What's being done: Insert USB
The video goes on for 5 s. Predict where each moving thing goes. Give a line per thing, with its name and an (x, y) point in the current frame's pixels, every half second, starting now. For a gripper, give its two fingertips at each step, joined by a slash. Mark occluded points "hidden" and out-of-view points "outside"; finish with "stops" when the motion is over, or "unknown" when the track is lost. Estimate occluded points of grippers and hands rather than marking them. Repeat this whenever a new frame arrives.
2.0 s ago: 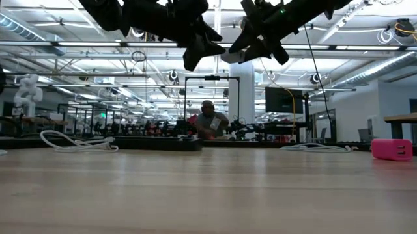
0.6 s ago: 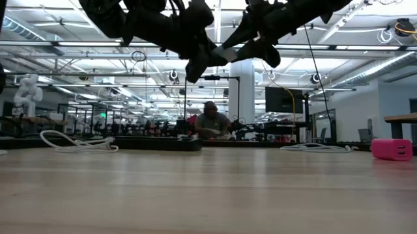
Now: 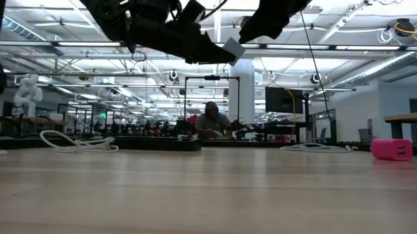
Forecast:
white USB charger: (233, 51) (232, 56) (232, 50) (233, 43) (230, 52) (226, 57) (207, 68) (183, 103) (186, 110) (189, 117) (191, 122)
black power strip: (154, 144) (154, 144) (154, 144) (154, 144) (154, 144) (154, 144) (154, 144) (155, 144) (158, 144) (162, 144) (165, 144)
robot's left gripper: (231, 59)/(232, 58) (230, 61)/(231, 60) (231, 56)/(232, 54) (232, 51)/(233, 48) (229, 59)/(230, 56) (211, 68)/(215, 66) (157, 89)/(158, 90) (123, 121)/(123, 121) (128, 137)/(128, 137) (140, 140)/(140, 140) (141, 140)/(141, 140)
robot's right gripper: (239, 35)/(239, 42) (228, 45)/(228, 47) (229, 39)/(230, 43) (234, 37)/(235, 43) (232, 46)/(232, 48) (232, 48)/(233, 51) (207, 60)/(209, 63) (181, 104)/(183, 105) (181, 111)/(183, 112) (189, 115)/(191, 116) (191, 116)/(193, 117)

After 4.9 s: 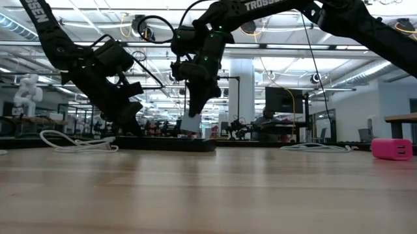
white USB charger: (191, 122) (189, 123) (188, 123) (187, 124) (185, 126) (183, 128) stops
robot's right gripper: (191, 116)/(193, 117) (189, 116)/(191, 117) (187, 115)/(189, 117) (186, 117)/(189, 118) (183, 124)/(185, 125) (178, 123)/(183, 126) (178, 92)/(182, 95) (185, 115)/(185, 115) (182, 119)/(182, 119) (197, 82)/(197, 82) (220, 111)/(220, 111)

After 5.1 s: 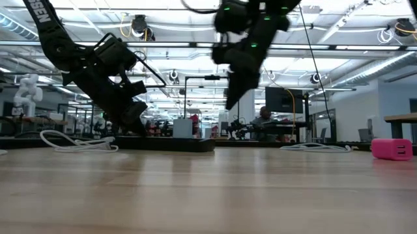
white USB charger: (183, 129) (183, 129) (180, 129) (178, 129) stops
pink USB charger: (392, 150) (392, 150) (392, 150) (388, 149) (367, 148) (338, 148) (338, 148) (338, 148) (338, 148) (331, 148) (309, 147)
robot's left gripper: (146, 136)/(146, 136) (148, 135)/(148, 135) (160, 125)/(160, 125) (165, 121)/(165, 121) (163, 122)/(163, 122) (164, 122)/(164, 122) (163, 124)/(163, 124) (163, 125)/(163, 125) (163, 125)/(163, 125) (163, 126)/(163, 126) (167, 123)/(167, 123)
robot's right gripper: (229, 108)/(229, 108) (291, 109)/(291, 109) (376, 121)/(376, 122) outside (353, 155)/(355, 155) (324, 116)/(328, 117) (347, 122)/(334, 121) (348, 135)/(339, 136) (335, 113)/(332, 114) (347, 141)/(333, 139) (313, 139)/(307, 140)

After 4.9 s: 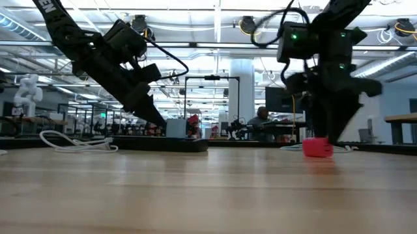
white USB charger: (176, 128) (178, 128) (178, 129) (178, 129) (177, 129) (177, 129) (177, 129) (177, 129) (192, 128) (202, 127) (212, 126)
pink USB charger: (317, 148) (273, 147) (265, 147) (260, 147) (217, 146) (197, 146) (197, 146) (199, 146) (206, 145) (197, 121) (188, 97)
black power strip: (158, 144) (159, 144) (158, 144) (158, 144) (158, 144) (158, 144) (158, 144) (158, 144) (169, 144) (174, 145) (179, 147)
coiled white cable: (79, 142) (79, 142) (79, 142) (79, 142) (79, 142) (79, 142) (79, 142) (79, 142) (79, 142) (71, 143) (63, 144)
robot's left gripper: (165, 125)/(165, 125) (174, 115)/(174, 115) (189, 92)/(187, 94) (182, 102)/(177, 105) (182, 103)/(177, 106) (160, 130)/(160, 130) (145, 110)/(145, 110) (135, 135)/(135, 135) (154, 144)/(154, 144) (168, 139)/(168, 139) (169, 139)/(169, 139)
robot's right gripper: (329, 143)/(320, 143) (287, 117)/(279, 117) (279, 115)/(279, 121) (276, 156)/(277, 156) (245, 140)/(246, 140) (206, 109)/(205, 111) (195, 134)/(189, 134) (195, 146)/(188, 145) (197, 145)/(193, 144) (190, 56)/(185, 61) (183, 72)/(176, 75)

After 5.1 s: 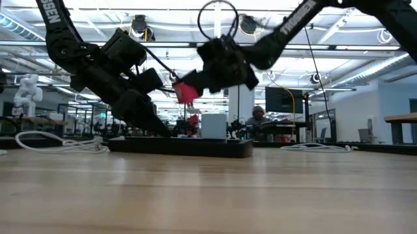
white USB charger: (214, 126) (203, 126) (185, 126) (172, 126) (169, 126) (167, 126) stops
pink USB charger: (186, 92) (189, 85) (196, 57) (198, 31) (200, 16) (201, 12) (212, 8) (217, 15) (225, 44) (217, 82) (209, 121)
black power strip: (180, 147) (168, 146) (152, 146) (142, 146) (140, 146) stops
coiled white cable: (62, 144) (54, 144) (45, 144) (40, 144) stops
robot's left gripper: (169, 138)/(169, 138) (171, 136)/(170, 136) (186, 86)/(182, 82) (189, 41)/(182, 34) (196, 19)/(186, 8) (201, 16)/(191, 6) (214, 15)/(205, 6) (214, 22)/(214, 22) (212, 21)/(212, 21) (210, 61)/(210, 61) (187, 113)/(187, 113)
robot's right gripper: (181, 81)/(175, 84) (183, 79)/(177, 84) (195, 35)/(188, 41) (198, 7)/(189, 14) outside/(190, 6) outside/(189, 4) outside/(193, 1) (195, 6)/(191, 9) (198, 70)/(195, 73) (216, 106)/(216, 107) (216, 120)/(218, 123)

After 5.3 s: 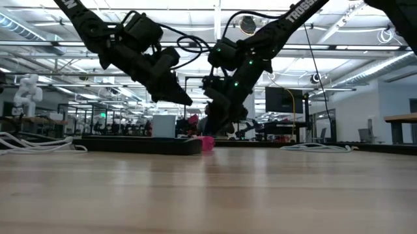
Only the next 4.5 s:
pink USB charger: (204, 144) (195, 136) (186, 129) (183, 76) (186, 9) (188, 3) (200, 29) (232, 101) (263, 145) (276, 145)
robot's left gripper: (189, 103)/(190, 102) (188, 96)/(189, 95) (190, 82)/(190, 81) (180, 41)/(179, 40) (174, 17)/(169, 12) (183, 0)/outside outside (193, 3)/outside (188, 47)/(187, 47) (183, 65)/(183, 65)
robot's right gripper: (205, 133)/(212, 134) (201, 147)/(210, 147) (195, 138)/(196, 139) (189, 89)/(189, 89) (187, 24)/(187, 24) (186, 12)/(186, 12) (186, 8)/(186, 8) (195, 29)/(195, 29) (237, 108)/(237, 109) (282, 131)/(282, 131)

